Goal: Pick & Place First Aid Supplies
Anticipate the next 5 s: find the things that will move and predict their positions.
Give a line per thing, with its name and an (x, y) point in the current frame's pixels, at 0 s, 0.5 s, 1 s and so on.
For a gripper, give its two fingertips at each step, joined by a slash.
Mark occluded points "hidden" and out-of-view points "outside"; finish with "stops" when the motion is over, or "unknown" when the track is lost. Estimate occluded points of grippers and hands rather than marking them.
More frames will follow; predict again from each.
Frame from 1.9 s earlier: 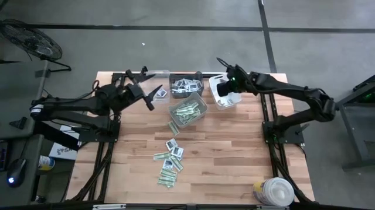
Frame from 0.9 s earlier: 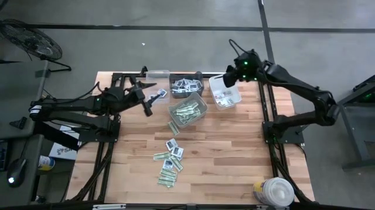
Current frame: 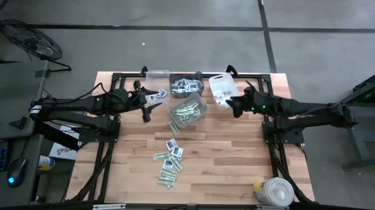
robot's left gripper: (158, 91)/(162, 101) (160, 94)/(162, 105) (159, 103)/(160, 113) (158, 118)/(159, 126) (158, 119)/(160, 127) (161, 122)/(164, 129) (164, 122)/(167, 129) (163, 121)/(166, 128) (165, 118)/(168, 125) (168, 118)/(171, 125) (168, 122)/(170, 129)
robot's right gripper: (226, 100)/(230, 97) (223, 109)/(226, 106) (227, 110)/(229, 107) (230, 109)/(232, 106) (234, 110)/(236, 107) stops

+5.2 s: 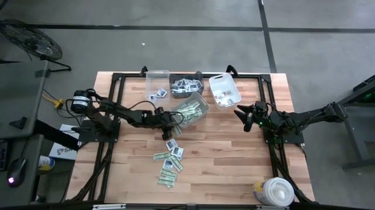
green bandage packet: (177, 129) (176, 128) (172, 133) (171, 126) (173, 119) (182, 113) (185, 115) stops
robot's left gripper: (168, 124)/(170, 129) (168, 128)/(168, 129) (165, 131)/(165, 131) (162, 122)/(162, 122) (168, 112)/(168, 112) (178, 104)/(178, 104) (186, 107)/(186, 107) (185, 104)/(185, 108) (176, 102)/(178, 109) (165, 127)/(169, 132) (162, 142)/(165, 146)

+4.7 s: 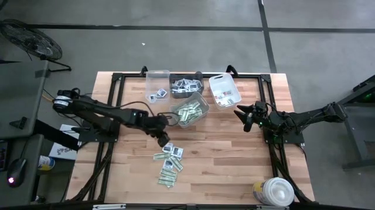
robot's left gripper: (166, 134)/(169, 139) (160, 144)/(163, 149) (159, 144)/(163, 148) (161, 140)/(165, 143) (164, 141)/(168, 144) (162, 144)/(165, 148) (160, 147)/(163, 151) (158, 149)/(161, 153) (158, 149)/(160, 152) (158, 150)/(158, 150) (159, 149)/(159, 149)

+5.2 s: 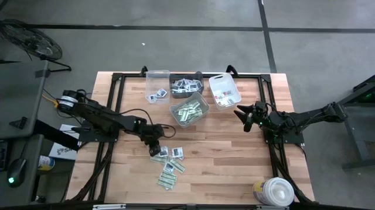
blue and white square wipe packet: (163, 152) (164, 146) (169, 133) (175, 110) (182, 90) (184, 87) (182, 88) (180, 88) stops
robot's left gripper: (159, 147)/(159, 147) (160, 142)/(160, 142) (163, 132)/(163, 132) (170, 108)/(170, 108) (177, 89)/(177, 89) (180, 85)/(180, 85) (177, 83)/(177, 83) (176, 84)/(179, 85) (176, 95)/(177, 98) (167, 123)/(167, 128) (159, 141)/(158, 146)

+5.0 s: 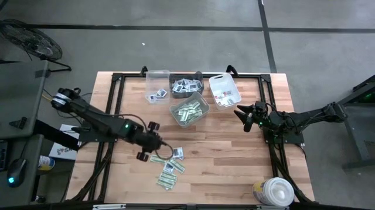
green bandage packet: (159, 159) (159, 159) (159, 159) (159, 159) (161, 159) (162, 159) (164, 159) (166, 159) (169, 160) (167, 157) (168, 148)
robot's left gripper: (159, 141)/(158, 146) (156, 148)/(153, 153) (157, 155)/(155, 160) (162, 155)/(160, 162) (166, 152)/(161, 161) (168, 152)/(163, 161) (168, 150)/(164, 159) (165, 156)/(163, 161) (164, 158)/(163, 160) (160, 156)/(160, 156) (163, 145)/(163, 145)

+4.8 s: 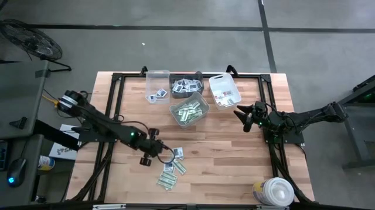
green bandage packet: (165, 153) (174, 140) (184, 118) (189, 106) stops
robot's left gripper: (159, 149)/(159, 149) (172, 136)/(172, 137) (185, 118)/(185, 118) (188, 100)/(188, 100) (191, 97)/(191, 97) (188, 100)/(188, 100) (184, 104)/(184, 104) (183, 105)/(185, 107) (188, 121)/(189, 125) (179, 144)/(179, 148) (173, 145)/(173, 150)

